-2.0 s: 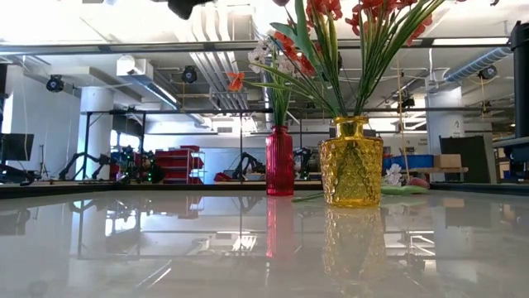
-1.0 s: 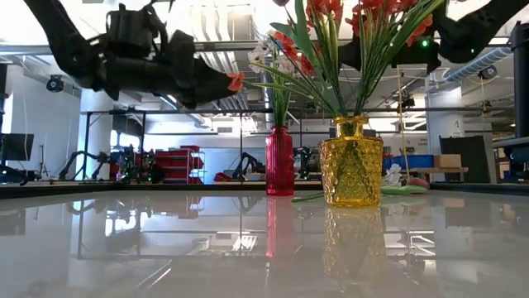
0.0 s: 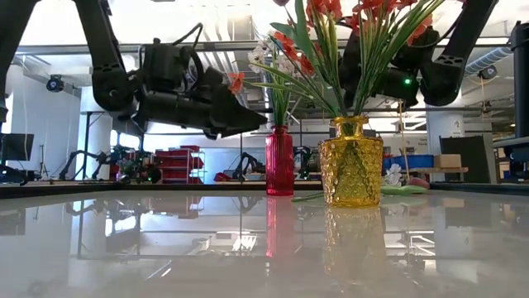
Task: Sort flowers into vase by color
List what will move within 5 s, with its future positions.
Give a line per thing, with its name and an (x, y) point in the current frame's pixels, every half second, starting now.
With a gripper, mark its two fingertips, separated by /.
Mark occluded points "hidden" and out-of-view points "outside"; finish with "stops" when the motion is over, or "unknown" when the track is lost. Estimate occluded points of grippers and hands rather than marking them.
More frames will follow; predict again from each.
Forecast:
robot's left gripper: (260, 125)/(267, 120) (269, 145)/(277, 140) (273, 150)/(282, 147) (279, 155)/(289, 152) (280, 157)/(289, 154) stops
robot's right gripper: (312, 68)/(312, 68) (311, 70)/(311, 70) (308, 70)/(308, 70) (306, 70)/(306, 71) (302, 68)/(302, 68) (299, 64)/(299, 64) (297, 73)/(297, 73) (286, 76)/(286, 77) (282, 79)/(282, 79) (281, 85)/(281, 85) (280, 76)/(280, 77)

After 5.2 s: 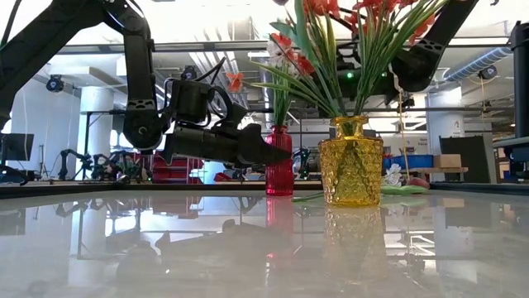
white flower bunch with green leaves: (282, 84) (282, 84) (281, 85) (281, 85) (281, 85) (279, 83) (274, 81) (271, 80) stops
robot's right gripper: (280, 90)/(280, 90) (279, 102)/(279, 102) (278, 109)/(278, 109) (278, 111)/(278, 112) (277, 109)/(277, 110) (277, 106)/(277, 106) (277, 111)/(277, 111) (277, 111)/(277, 111) (277, 113)/(277, 113) stops

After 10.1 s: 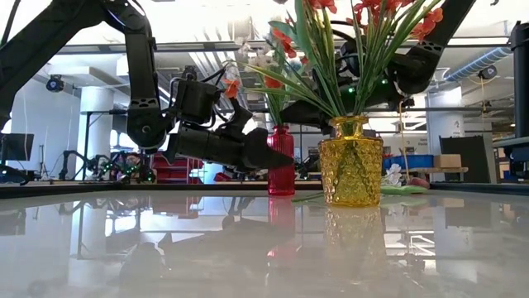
robot's right gripper: (280, 114)/(282, 118) (281, 110)/(282, 115) (283, 115)/(283, 116) (285, 117)/(288, 123) (290, 110)/(293, 117) (286, 102)/(289, 106) (282, 104)/(282, 104) (282, 101)/(284, 105) (280, 96)/(285, 105) (278, 102)/(278, 102) (276, 111)/(276, 111)

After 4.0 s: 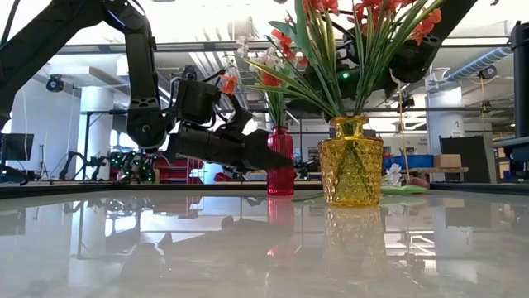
pink tulip with green stem: (382, 190) (382, 190) (382, 190) (382, 190) (382, 190) (382, 190) (382, 190) (382, 190) (382, 190) (383, 181) (387, 158)
robot's left gripper: (279, 165)/(288, 164) (279, 165)/(288, 164) (279, 166)/(288, 165) (279, 166)/(288, 165) (278, 168)/(287, 167) (278, 166)/(288, 164) (277, 167)/(289, 160) (256, 165)/(268, 159) (245, 167)/(255, 162) stops
robot's right gripper: (280, 96)/(285, 105) (278, 102)/(278, 102) (276, 111)/(276, 111) (277, 116)/(278, 117) (285, 121)/(289, 124) (304, 101)/(308, 107) (322, 116)/(330, 122) (363, 144)/(377, 150) (384, 152)/(380, 154) (393, 190)/(384, 189) (395, 201)/(392, 200)

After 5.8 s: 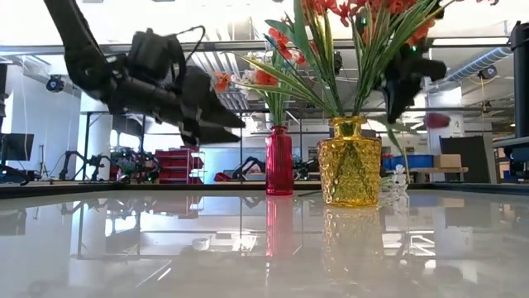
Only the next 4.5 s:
pink tulip with green stem: (393, 123) (391, 70) hidden hidden hidden hidden hidden hidden hidden hidden
robot's left gripper: (241, 140)/(246, 128) (228, 74)/(227, 55) outside outside outside outside outside outside outside outside
robot's right gripper: (390, 121)/(390, 121) (394, 67)/(394, 67) (371, 19)/(371, 19) outside outside outside outside outside outside outside

